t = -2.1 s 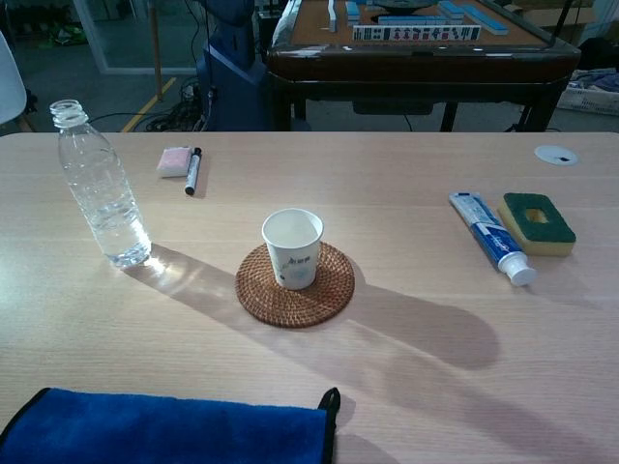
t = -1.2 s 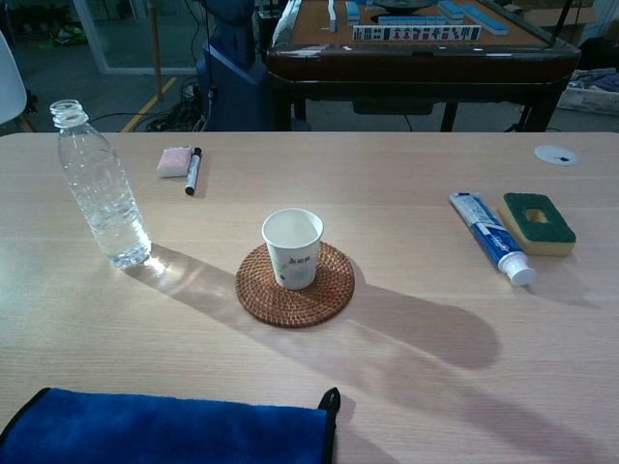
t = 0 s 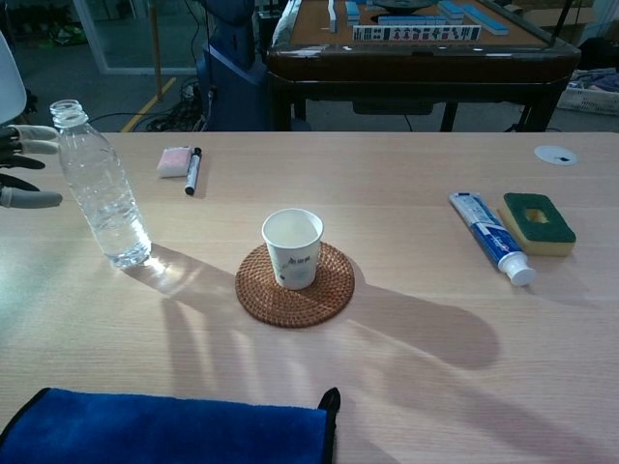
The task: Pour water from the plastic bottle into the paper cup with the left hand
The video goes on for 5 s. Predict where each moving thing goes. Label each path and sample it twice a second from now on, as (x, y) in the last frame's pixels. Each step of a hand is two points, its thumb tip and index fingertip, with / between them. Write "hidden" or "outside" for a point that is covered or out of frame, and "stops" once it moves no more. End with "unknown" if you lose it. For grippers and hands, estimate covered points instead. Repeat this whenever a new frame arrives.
clear plastic water bottle: (103, 188) (103, 188) (103, 188) (107, 188) (117, 189) (119, 189) (115, 188) (112, 162) (128, 174) (145, 201) (157, 199)
left robot hand: (61, 199)/(58, 132) (88, 202)/(84, 142) (104, 205)/(99, 151) (127, 207)/(116, 156) (142, 209)/(134, 164) (146, 212)/(134, 175) (148, 204)/(130, 172) (152, 186)/(127, 149) (157, 216)/(148, 154) (159, 245)/(171, 178) (165, 241)/(182, 172)

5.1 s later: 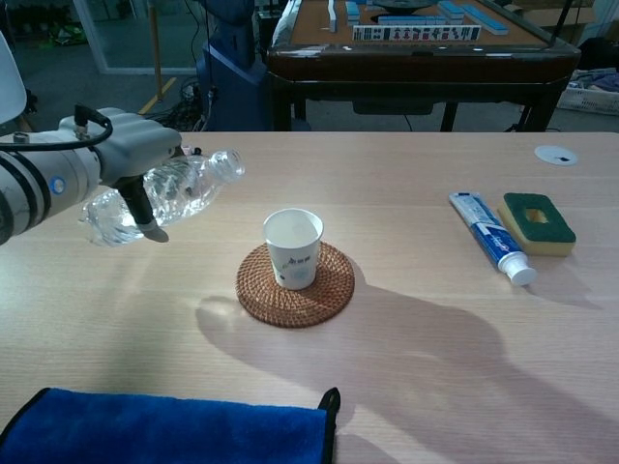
clear plastic water bottle: (160, 198) (166, 196) (167, 191) (169, 189) (160, 187) (157, 180) (161, 179) (163, 176) (166, 177) (177, 188) (188, 204)
left robot hand: (166, 240)/(185, 171) (170, 237)/(195, 170) (164, 232)/(197, 167) (162, 232)/(201, 170) (153, 228)/(196, 168) (146, 222)/(194, 164) (150, 221)/(198, 164) (153, 218)/(203, 162) (157, 220)/(206, 165) (168, 230)/(214, 174) (181, 245)/(220, 185)

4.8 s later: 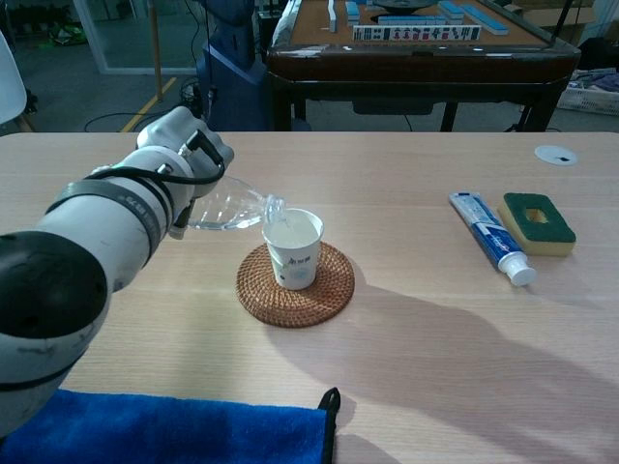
clear plastic water bottle: (186, 196) (191, 215) (186, 205) (154, 150) (114, 147) (97, 165) (91, 183) (93, 188) (93, 193) (97, 197) (99, 196)
left robot hand: (176, 238)/(221, 181) (189, 255)/(219, 190) (198, 243)/(203, 177) (187, 185)/(176, 132) (153, 173)/(132, 128) (137, 188)/(115, 147) (130, 204)/(108, 164) (131, 208)/(109, 169) (130, 212)/(109, 172) (133, 217)/(113, 175) (132, 219)/(114, 169)

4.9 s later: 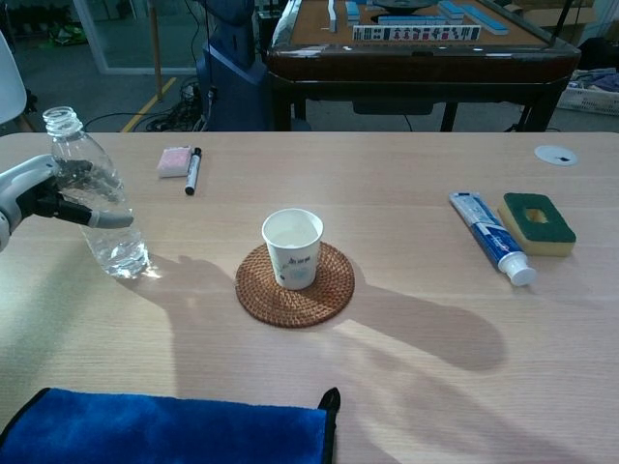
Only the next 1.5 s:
left robot hand: (133, 219)/(114, 172) (130, 216)/(111, 157) (87, 208)/(77, 155) (29, 199)/(28, 121)

